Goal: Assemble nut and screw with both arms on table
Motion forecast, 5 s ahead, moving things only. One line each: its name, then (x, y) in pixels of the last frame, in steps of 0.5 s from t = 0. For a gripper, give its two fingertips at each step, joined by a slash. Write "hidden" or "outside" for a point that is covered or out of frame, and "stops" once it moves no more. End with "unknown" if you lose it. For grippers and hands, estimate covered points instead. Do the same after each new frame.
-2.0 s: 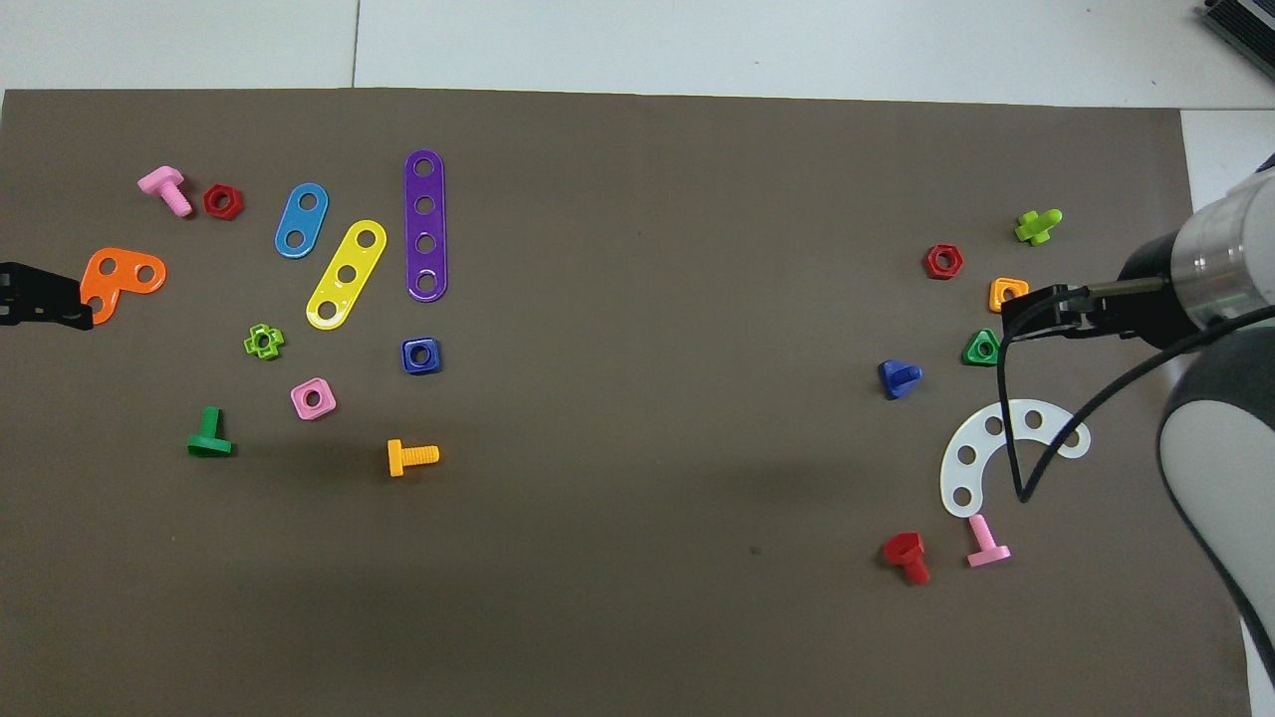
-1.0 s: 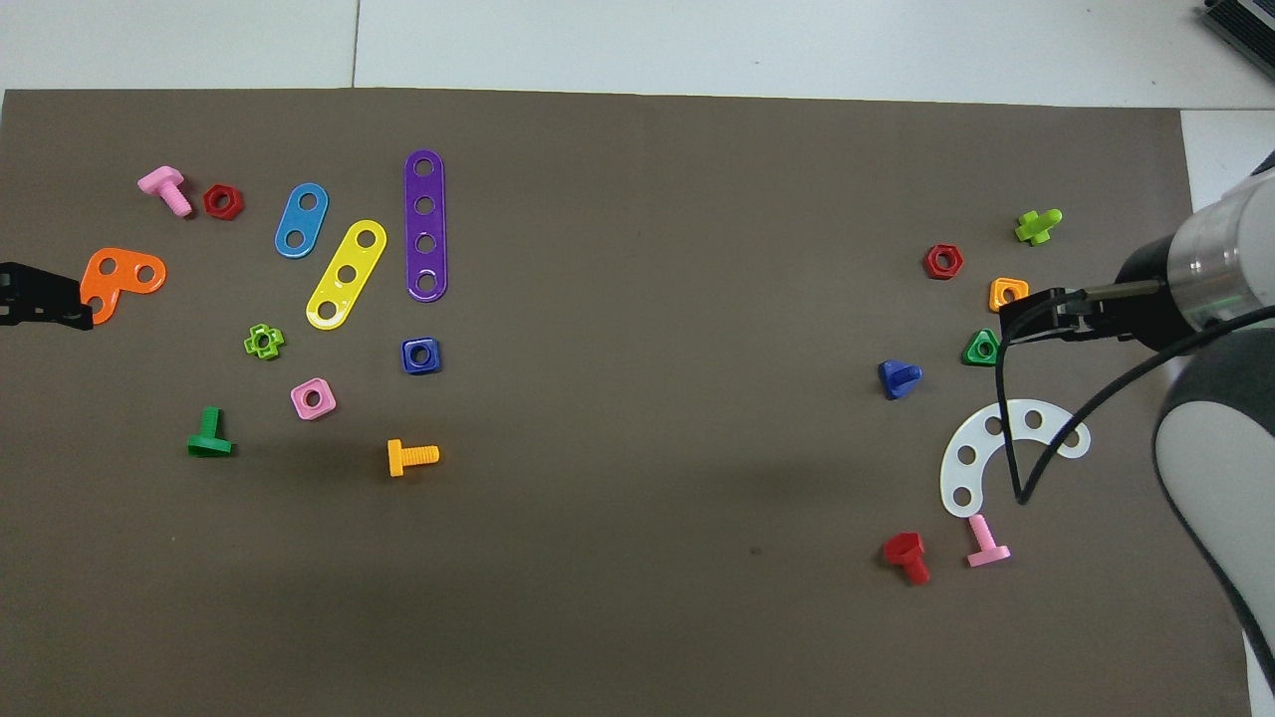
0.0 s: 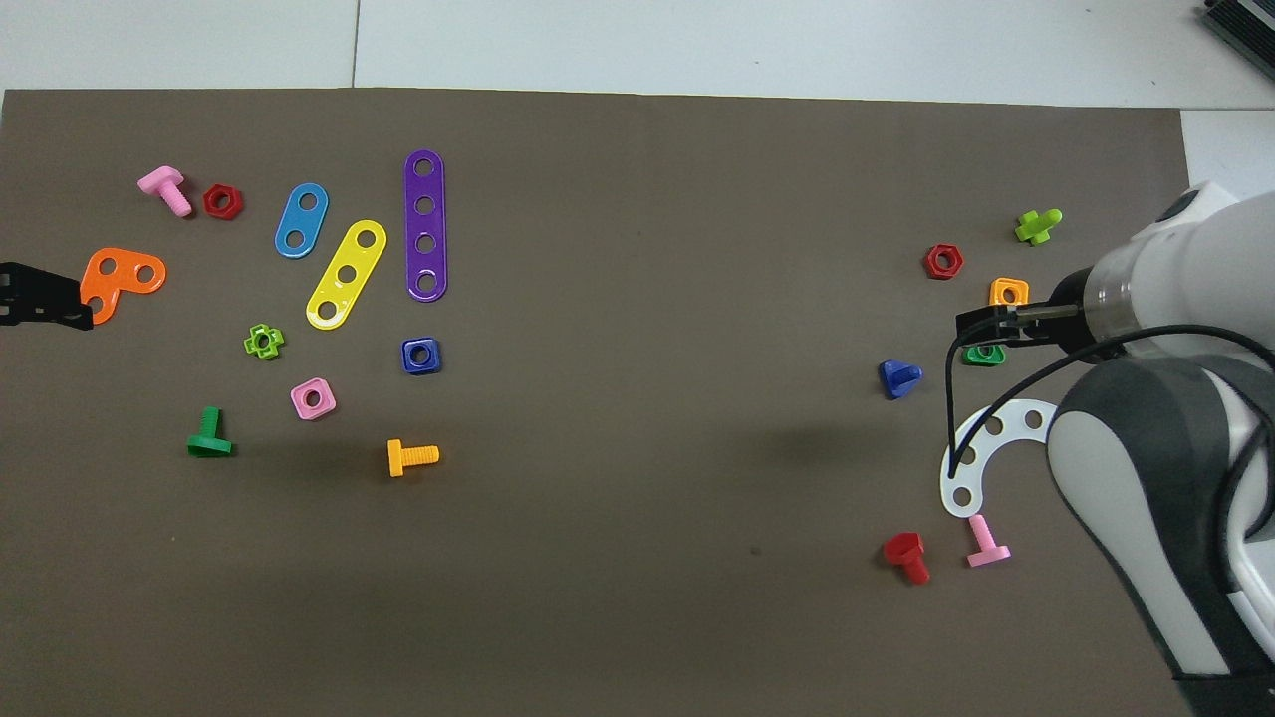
blue triangular-head screw: (901, 378) (901, 378) (901, 378) (901, 378) (901, 378) (899, 380) (898, 374) (837, 366) hidden hidden hidden
robot's left gripper: (75, 316)/outside (75, 316)/outside (75, 316)/outside (75, 316)/outside (75, 316)/outside (75, 316)/outside (75, 316)/outside (75, 316)/outside (75, 316)/outside (94, 317)/outside (146, 315)/(41, 324)
robot's right gripper: (1022, 337)/(940, 340) (963, 326)/(898, 329) (934, 349)/(877, 352) (926, 353)/(872, 357) (925, 359)/(872, 364) (918, 366)/(877, 370) (909, 364)/(895, 366) (870, 350)/(856, 351) (727, 357)/(712, 358) (637, 375)/(622, 375) (644, 386)/(629, 385)

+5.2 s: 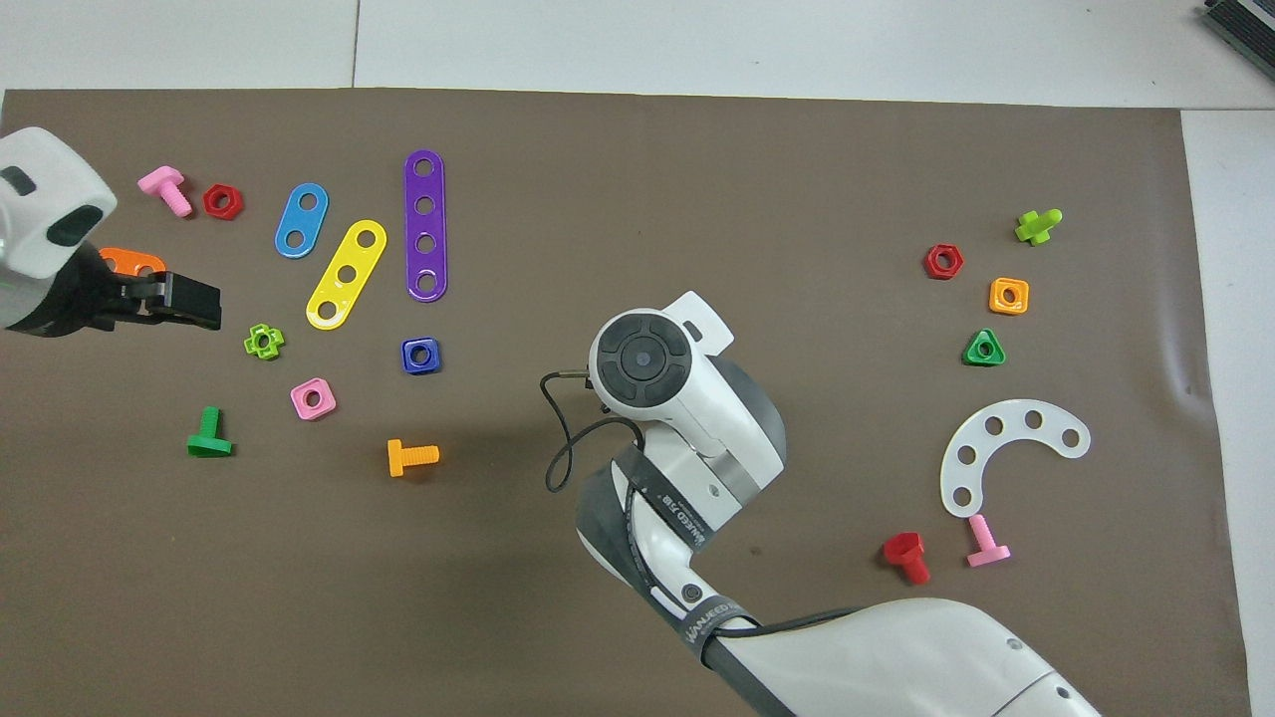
blue square nut: (420, 354) (420, 354) (420, 354) (420, 354) (419, 352) (437, 343) (571, 350) (651, 384) hidden (647, 400) (647, 400)
robot's left gripper: (202, 315)/(100, 318) (340, 304)/(260, 304) (427, 318)/(359, 324) (443, 329)/(385, 334) (433, 348)/(391, 352) (436, 326)/(402, 328) (593, 333)/(558, 336) (677, 385)/(643, 386) (671, 393)/(637, 394) (672, 387)/(625, 390) (632, 331)/(559, 341)
robot's right gripper: (655, 383)/(641, 382) (702, 364)/(652, 359) (858, 316)/(776, 303) (1018, 294)/(929, 277) (1113, 290)/(1014, 275) (1152, 320)/(1045, 304) (1157, 332)/(1047, 323) stops

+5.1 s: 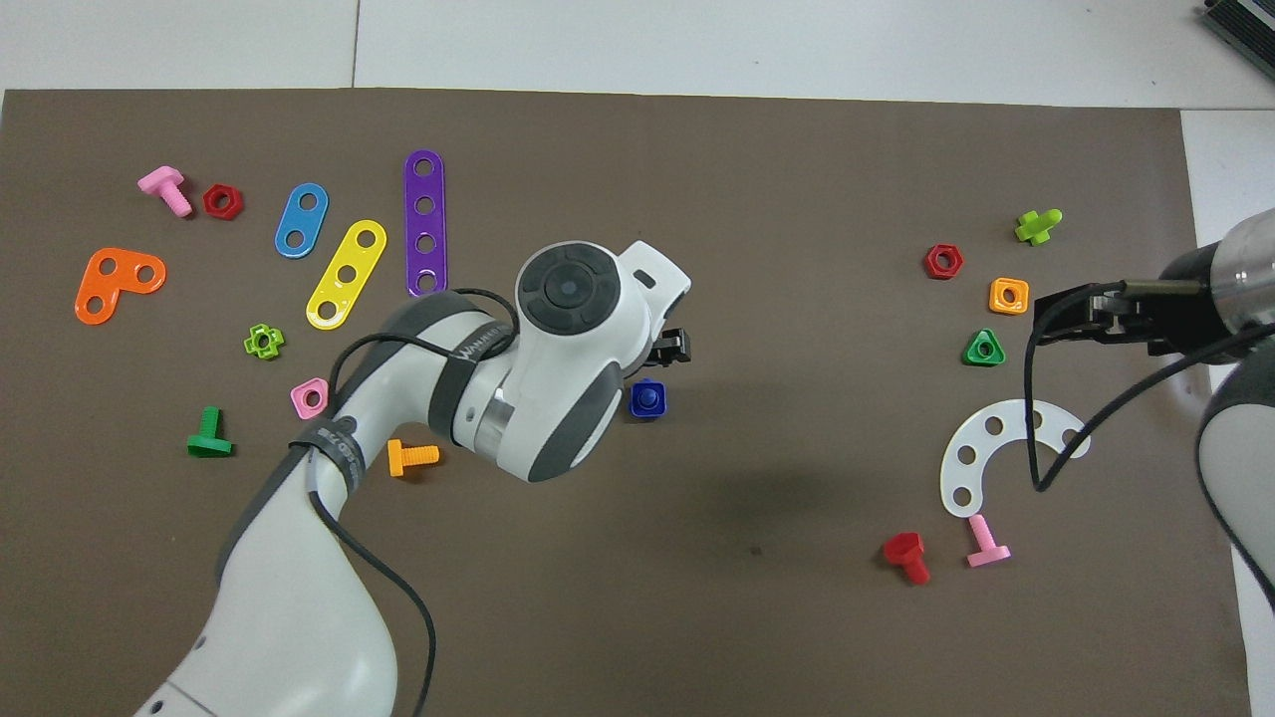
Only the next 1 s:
robot's left gripper: (600, 315)/(527, 328) (325, 299)/(247, 318) (252, 310)/(165, 327)

